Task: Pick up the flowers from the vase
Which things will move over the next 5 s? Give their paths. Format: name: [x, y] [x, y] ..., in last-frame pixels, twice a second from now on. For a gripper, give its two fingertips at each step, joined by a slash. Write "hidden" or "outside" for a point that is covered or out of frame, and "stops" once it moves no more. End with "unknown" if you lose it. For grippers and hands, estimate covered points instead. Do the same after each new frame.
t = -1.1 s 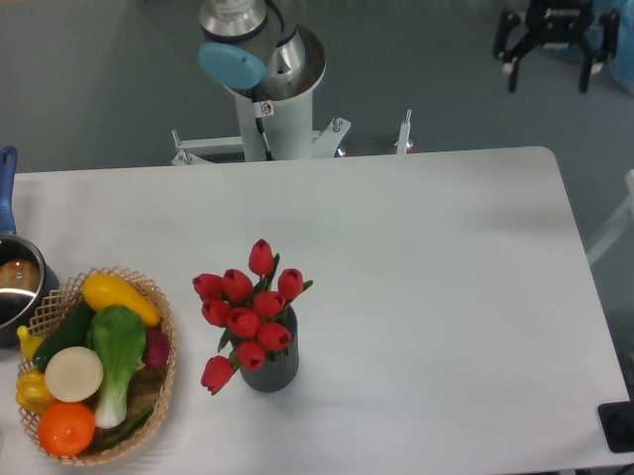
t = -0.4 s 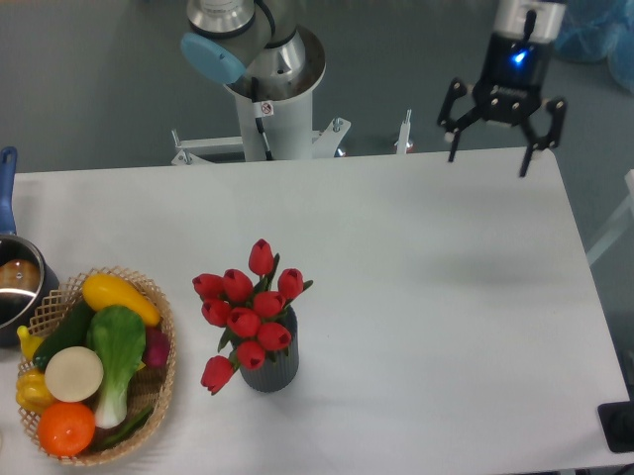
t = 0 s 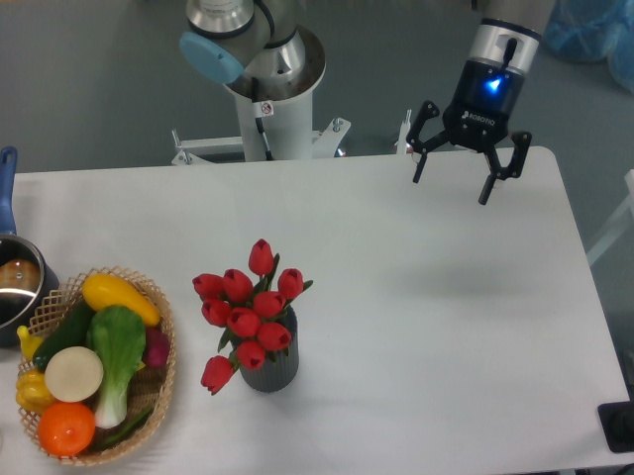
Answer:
gripper: [477, 203]/[415, 182] [419, 237]/[358, 205] [382, 268]/[327, 230] [342, 295]/[295, 253] [332, 302]/[289, 258] [315, 301]/[273, 258] [309, 304]/[269, 261] [304, 328]/[265, 282] [288, 334]/[250, 286] [279, 344]/[243, 294] [263, 348]/[235, 305]

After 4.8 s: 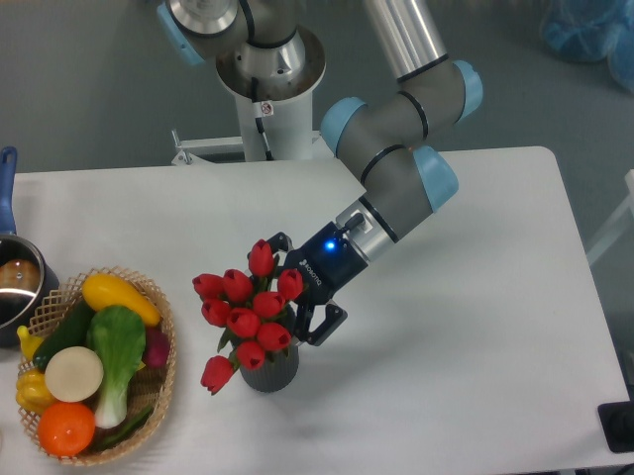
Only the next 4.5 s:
red tulip bouquet: [250, 315] [244, 316] [248, 311] [253, 296] [252, 264] [250, 232] [265, 204] [321, 197] [374, 207] [400, 224]
dark grey ribbed vase: [266, 343] [263, 342] [259, 341] [258, 339] [257, 335] [256, 331] stops
gripper: [273, 349]/[238, 298] [255, 344]/[235, 314] [253, 338]/[239, 316] [256, 326]/[239, 304] [239, 287]/[221, 263] [235, 264]/[216, 239] [261, 252]/[239, 226] [299, 232]/[273, 206] [379, 245]/[350, 225] unknown

